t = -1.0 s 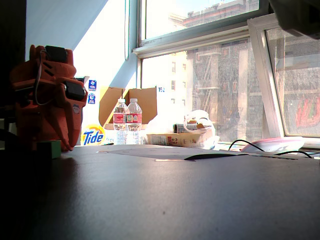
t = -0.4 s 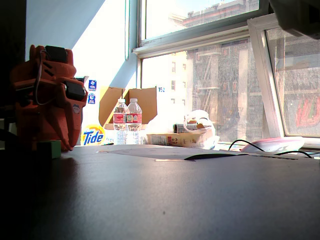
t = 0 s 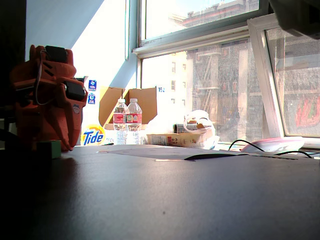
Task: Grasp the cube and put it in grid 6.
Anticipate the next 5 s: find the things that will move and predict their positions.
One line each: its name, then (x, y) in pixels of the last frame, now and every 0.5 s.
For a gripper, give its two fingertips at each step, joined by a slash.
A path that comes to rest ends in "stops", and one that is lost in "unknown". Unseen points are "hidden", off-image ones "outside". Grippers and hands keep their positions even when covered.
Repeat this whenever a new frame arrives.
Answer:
green cube: (49, 149) (49, 149) (49, 149) (49, 149) (49, 149) (48, 143) (48, 137) (107, 132) (139, 133) (147, 144) (146, 147)
orange robot gripper: (71, 150)/(73, 146) (71, 150)/(73, 146) (73, 149)/(76, 145) (66, 131)/(76, 126) (39, 133)/(65, 132) (38, 139)/(62, 137) (37, 144)/(60, 142) (100, 139)/(118, 136) (131, 141)/(148, 138) (139, 151)/(155, 150) (141, 126)/(166, 118)

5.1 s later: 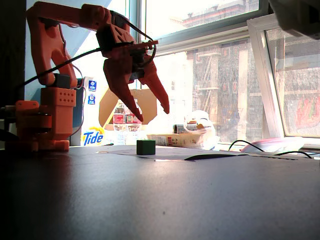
orange robot gripper: (142, 121)/(167, 113) (95, 97)/(98, 92) (73, 131)/(76, 127) (73, 147)/(75, 144) (75, 150)/(77, 147) stops

